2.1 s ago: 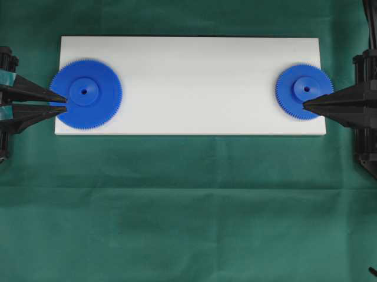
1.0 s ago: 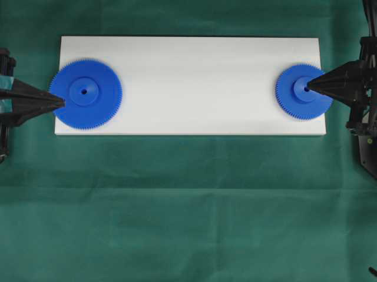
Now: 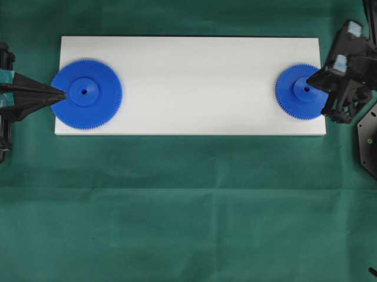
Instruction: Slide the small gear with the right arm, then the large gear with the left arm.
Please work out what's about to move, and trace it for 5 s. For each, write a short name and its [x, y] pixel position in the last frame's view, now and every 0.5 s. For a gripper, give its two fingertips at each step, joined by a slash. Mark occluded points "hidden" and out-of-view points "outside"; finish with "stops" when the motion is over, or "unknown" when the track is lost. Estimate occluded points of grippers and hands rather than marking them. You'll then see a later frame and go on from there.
small blue gear: [305, 92] [305, 92] [304, 92] [301, 90] [254, 87] [206, 85] [161, 93] [145, 99] [145, 99] [164, 95] [230, 88]
robot's right gripper: [307, 90]/[315, 73] [305, 96]/[314, 81] [304, 96]/[313, 81] [302, 97]/[311, 82] [290, 92]/[299, 78] [215, 90]/[222, 73] [155, 104]/[158, 85] [144, 106]/[147, 88] [144, 106]/[147, 87] [162, 104]/[165, 85] [236, 94]/[244, 78]

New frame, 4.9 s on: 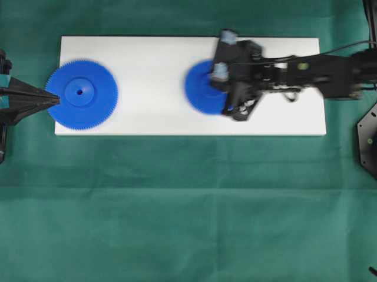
small blue gear: [213, 87] [279, 89] [299, 92] [310, 93] stops
robot's left gripper: [51, 95]/[51, 95] [52, 95]/[52, 95] [52, 94]/[52, 95] [52, 93]/[52, 93] [52, 92]/[52, 92] [52, 88]/[52, 88] [57, 81]/[57, 81] [77, 91]/[77, 91] [78, 90]/[78, 90] [83, 91]/[83, 91] [85, 85]/[85, 85]
robot's right gripper: [216, 94]/[223, 78] [283, 96]/[294, 83] [310, 95]/[322, 83] [308, 89]/[319, 77] [312, 66]/[321, 51] [315, 62]/[323, 45] [315, 63]/[322, 46] [312, 64]/[320, 47] [311, 68]/[319, 50] [308, 71]/[316, 53] [308, 74]/[315, 57]

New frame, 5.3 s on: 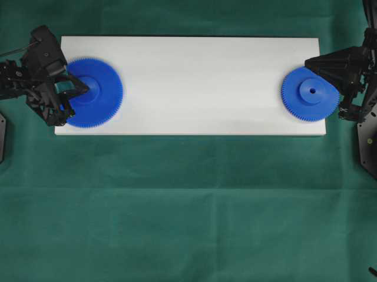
large blue gear: [87, 92] [142, 83] [218, 84] [250, 89] [253, 90] [226, 88] [181, 84] [122, 86] [90, 91] [83, 93] [83, 93]
robot's left gripper: [85, 87]/[85, 87] [132, 79]/[132, 79] [227, 81]/[227, 81] [260, 89]/[260, 89] [259, 89]/[259, 89] [258, 90]/[258, 90] [190, 87]/[190, 87] [116, 86]/[116, 86] [81, 90]/[81, 90] [81, 88]/[81, 88] [80, 74]/[80, 74]
robot's right gripper: [308, 74]/[315, 57] [308, 75]/[315, 58] [310, 76]/[317, 58] [315, 79]/[322, 61] [316, 79]/[322, 61] [316, 80]/[322, 61] [315, 82]/[321, 64] [315, 83]/[321, 64] stops

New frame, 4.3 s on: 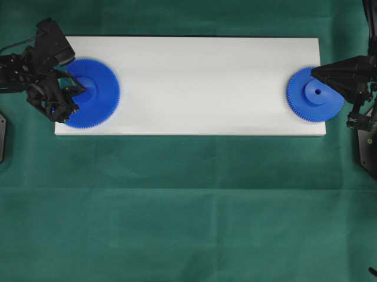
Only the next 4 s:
robot's left gripper: [80, 90]/[80, 90] [82, 78]/[82, 78] [73, 73]/[73, 73] [76, 80]/[76, 80] [83, 97]/[83, 97] [82, 98]/[82, 98] [76, 101]/[76, 101] [62, 103]/[62, 103] [52, 107]/[52, 107]
robot's right gripper: [315, 84]/[321, 65] [315, 85]/[321, 66] [315, 85]/[321, 67] [315, 85]/[321, 67] [313, 98]/[317, 78] [315, 100]/[318, 80] [318, 99]/[321, 79] [318, 100]/[321, 79] [318, 103]/[321, 81]

